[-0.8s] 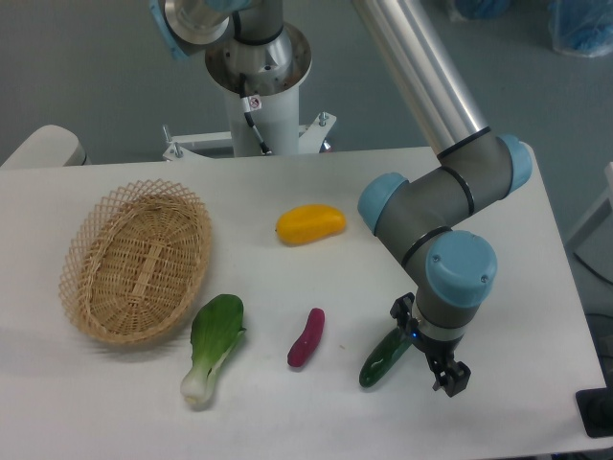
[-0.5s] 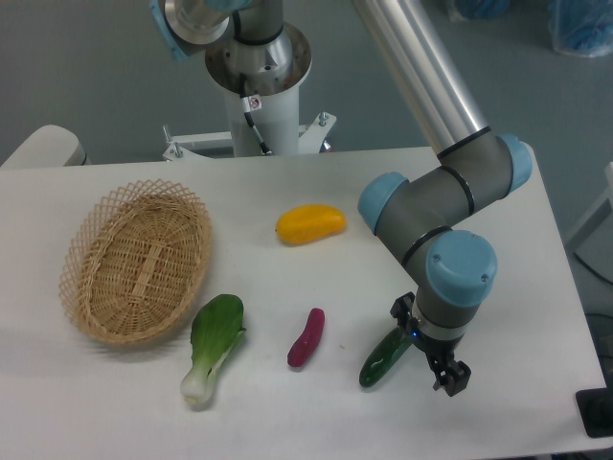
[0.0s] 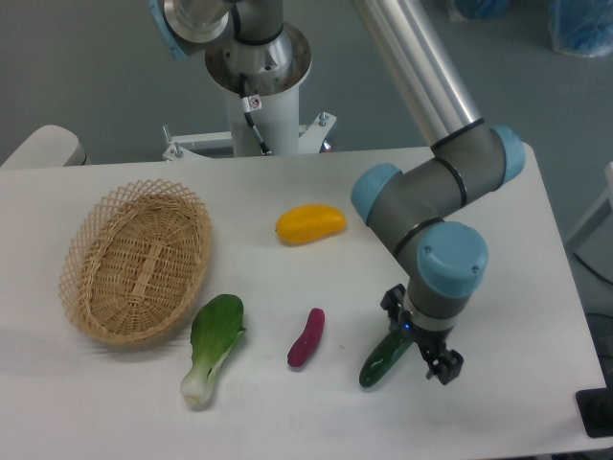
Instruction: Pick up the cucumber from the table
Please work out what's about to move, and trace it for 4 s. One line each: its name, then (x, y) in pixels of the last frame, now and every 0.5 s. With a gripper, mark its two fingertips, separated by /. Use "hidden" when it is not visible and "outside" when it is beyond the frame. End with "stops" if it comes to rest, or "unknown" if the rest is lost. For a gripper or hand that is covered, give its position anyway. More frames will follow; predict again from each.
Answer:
dark green cucumber: (395, 349) (395, 349) (395, 349) (395, 349) (395, 349) (404, 348) (422, 348) (440, 352) (445, 353)
gripper: (433, 374)/(399, 330) (389, 368)/(349, 330) (400, 370)/(360, 334) (411, 383)/(371, 347) (398, 367)/(377, 349) (398, 361)/(392, 356) (418, 353)/(412, 347) (438, 363)/(431, 357) (440, 363)/(434, 356)

